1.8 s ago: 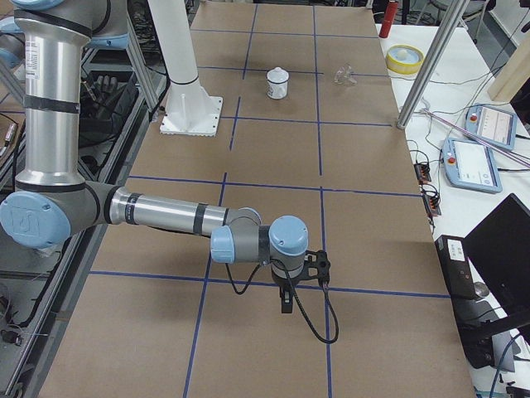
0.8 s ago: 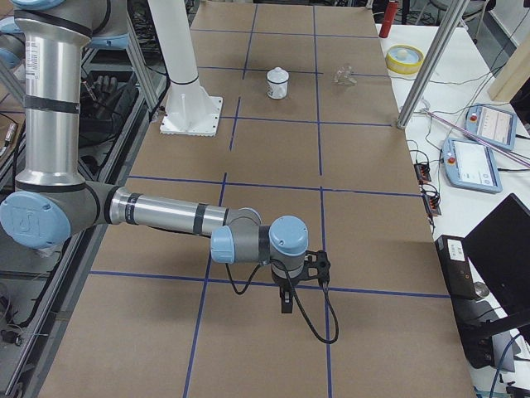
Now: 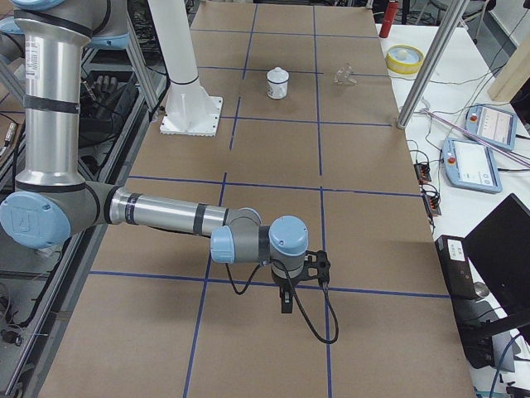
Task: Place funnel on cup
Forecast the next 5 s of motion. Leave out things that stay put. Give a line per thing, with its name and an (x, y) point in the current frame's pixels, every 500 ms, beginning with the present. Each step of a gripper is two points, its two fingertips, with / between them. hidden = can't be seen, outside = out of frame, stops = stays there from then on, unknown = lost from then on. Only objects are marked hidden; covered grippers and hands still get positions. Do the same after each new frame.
white cup lid with knob: (277, 75) (277, 75) (277, 75) (277, 75) (277, 75) (277, 75) (277, 72) (275, 60) (273, 48) (271, 48) (268, 56)
robot's left gripper: outside/(316, 3) (302, 35)/(303, 40) (287, 59)/(291, 66) (281, 67)/(285, 76) (280, 69)/(283, 77) (278, 71)/(281, 79) (277, 73)/(279, 78) (278, 69)/(279, 72) (275, 46)/(275, 50) (268, 54)/(268, 57) (264, 68)/(264, 72)

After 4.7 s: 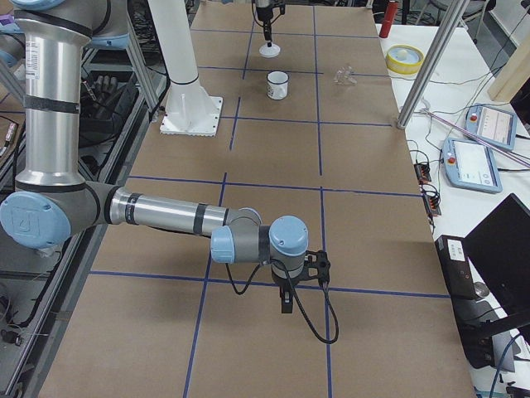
white cup lid with knob: (270, 51) (267, 60) (264, 69) (263, 74) stops
clear glass funnel: (344, 75) (344, 75) (344, 75) (344, 75) (344, 75) (344, 75) (344, 75) (344, 75) (344, 74) (343, 66) (341, 58)
robot's left gripper: (267, 61)/(266, 65) (264, 70)/(264, 73) (263, 69)/(263, 74) (272, 61)/(272, 68) (295, 54)/(304, 55) (321, 66)/(334, 61) (335, 73)/(349, 66) (342, 73)/(355, 65) (348, 72)/(353, 69) (353, 67)/(353, 67) (345, 51)/(346, 51)

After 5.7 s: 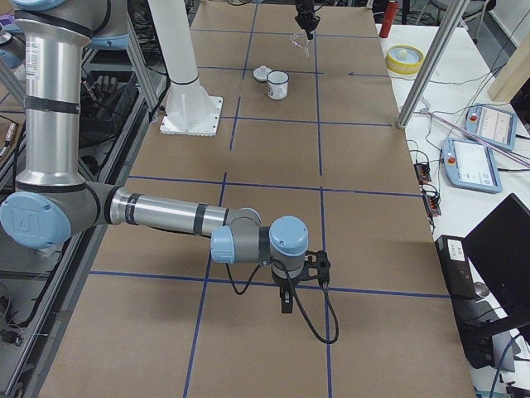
clear glass funnel: (301, 41) (286, 51) (278, 62) (276, 69) (277, 74) stops
robot's left gripper: (308, 44)/(308, 44) (292, 61)/(293, 61) (279, 76)/(279, 77) (278, 81)/(278, 82) (280, 85)/(281, 86) (280, 85)/(281, 87) (286, 64)/(288, 74) (298, 36)/(296, 43) (296, 7)/(292, 15) (287, 1)/(284, 8) (285, 1)/(284, 7)

